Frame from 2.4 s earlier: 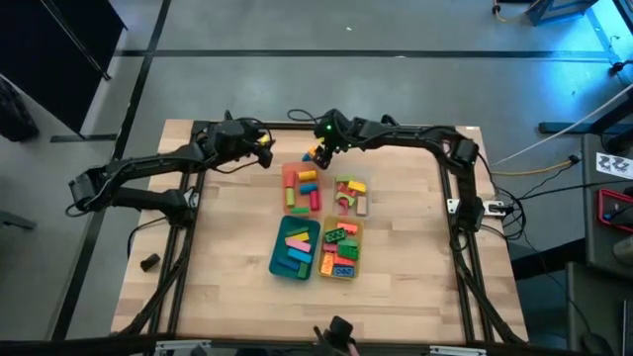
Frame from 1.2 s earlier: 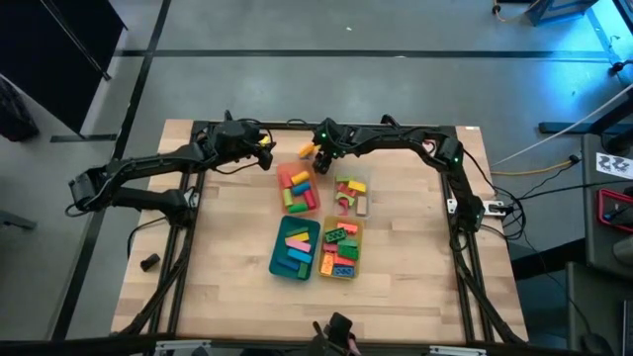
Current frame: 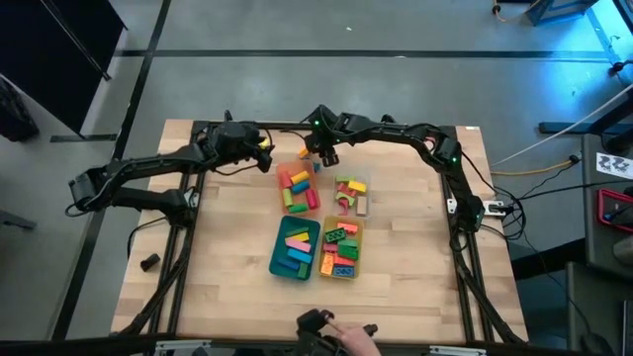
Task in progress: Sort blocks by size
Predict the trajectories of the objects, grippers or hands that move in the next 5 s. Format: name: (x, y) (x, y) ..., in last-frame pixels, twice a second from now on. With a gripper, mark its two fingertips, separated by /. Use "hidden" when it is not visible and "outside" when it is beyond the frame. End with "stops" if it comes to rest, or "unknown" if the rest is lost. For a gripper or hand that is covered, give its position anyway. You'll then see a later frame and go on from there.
orange toy brick: (306, 151) (306, 151) (306, 151) (306, 151) hidden hidden hidden hidden hidden hidden (335, 156)
robot's left gripper: (266, 138)/(274, 145) (265, 140)/(273, 147) (266, 141)/(274, 148) (271, 139)/(278, 145) (293, 142)/(299, 149) (312, 138)/(318, 145) (307, 142)/(313, 149) (306, 147)/(312, 153) (308, 148)/(310, 151) (326, 142)/(328, 145) (337, 162)/(338, 165)
robot's right gripper: (315, 148)/(312, 136) (314, 150)/(310, 138) (314, 151)/(310, 140) (314, 150)/(310, 138) (322, 142)/(321, 128) (341, 159)/(344, 144) (339, 181)/(340, 166) (339, 187)/(339, 171) (342, 187)/(342, 171) (370, 175)/(373, 160) (390, 163)/(395, 149)

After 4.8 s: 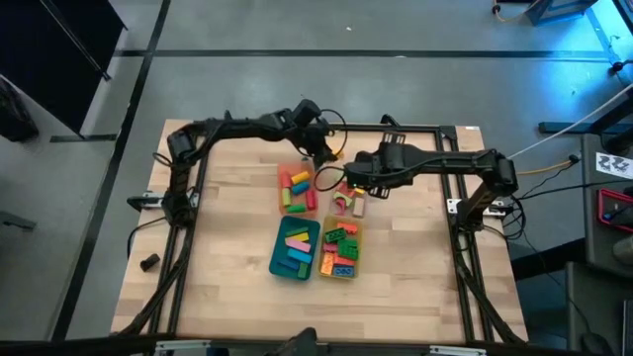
orange toy brick: (335, 156) hidden hidden hidden (328, 257) stops
robot's left gripper: (335, 155)/(336, 158) (340, 163)/(340, 167) (342, 179)/(342, 182) (344, 197)/(343, 201) (346, 228)/(343, 234) (345, 236)/(340, 246) (332, 149)/(332, 159) (301, 132)/(300, 141) (305, 155)/(302, 163) (309, 157)/(306, 166) (310, 155)/(308, 163)
robot's right gripper: (381, 165)/(385, 151) (394, 167)/(399, 154) (407, 172)/(412, 159) (400, 168)/(408, 158) (375, 173)/(382, 164) stops

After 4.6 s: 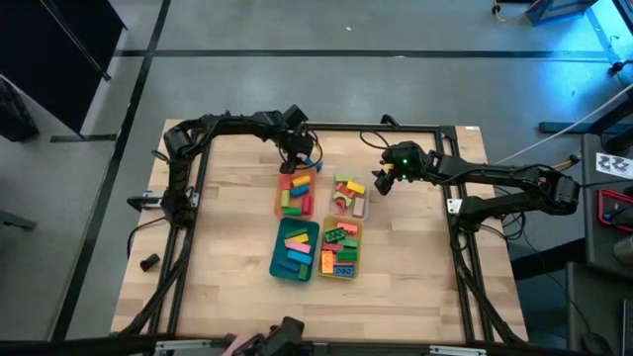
blue arch block: (314, 164) (314, 164) (314, 164) (314, 164) (314, 164) (313, 164) (312, 164) (321, 169) (336, 178) (342, 185) (342, 189)
robot's left gripper: (309, 157)/(306, 166) (310, 154)/(308, 162) (310, 154)/(309, 162) (308, 151)/(310, 158) (308, 154)/(311, 161) (306, 155)/(311, 162) (307, 157)/(309, 160) (314, 149)/(315, 150) (341, 158)/(341, 159) (350, 170)/(350, 173) (345, 166)/(347, 175)

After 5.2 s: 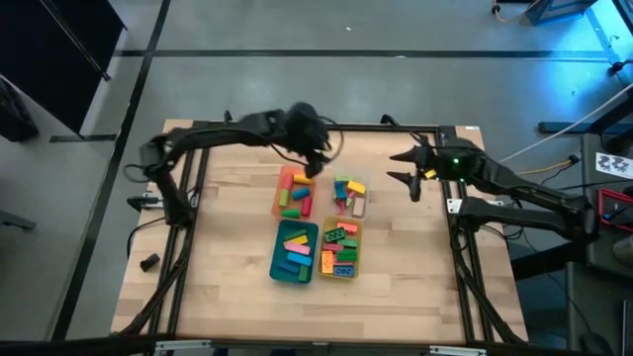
robot's left gripper: (330, 152)/(332, 161) (281, 148)/(284, 158) (249, 161)/(251, 171) (243, 169)/(245, 179) (246, 166)/(249, 175) stops
robot's right gripper: (385, 172)/(388, 158) (390, 180)/(394, 167) (397, 175)/(402, 163) (401, 172)/(406, 161) (400, 174)/(406, 163) (400, 180)/(406, 171) (395, 177)/(401, 168) (395, 179)/(400, 171) (395, 178)/(400, 170) (401, 172)/(405, 164) (400, 174)/(404, 166)

